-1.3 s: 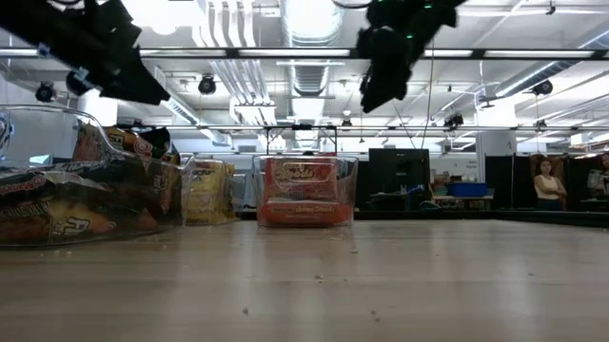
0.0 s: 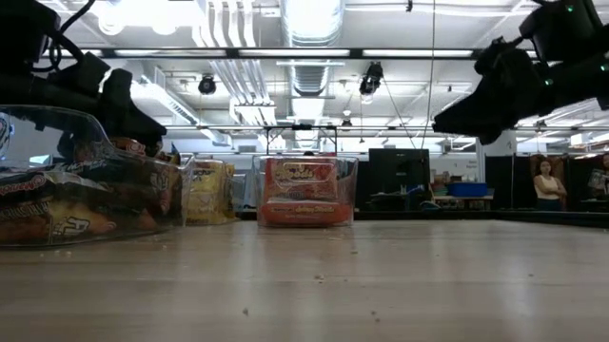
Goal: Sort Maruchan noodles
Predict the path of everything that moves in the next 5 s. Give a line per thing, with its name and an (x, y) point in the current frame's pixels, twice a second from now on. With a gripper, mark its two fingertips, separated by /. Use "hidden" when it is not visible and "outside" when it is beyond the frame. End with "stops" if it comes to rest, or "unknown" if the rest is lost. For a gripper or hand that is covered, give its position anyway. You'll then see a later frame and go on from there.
robot's left gripper: (156, 138)/(165, 131) (156, 135)/(165, 130) (163, 117)/(172, 111) (156, 90)/(162, 77) (146, 81)/(151, 66) (142, 89)/(146, 74) stops
robot's right gripper: (435, 118)/(433, 124) (443, 139)/(442, 143) (444, 139)/(442, 144) (445, 125)/(443, 131) (459, 68)/(456, 78) (482, 28)/(477, 40) (479, 34)/(474, 46) stops

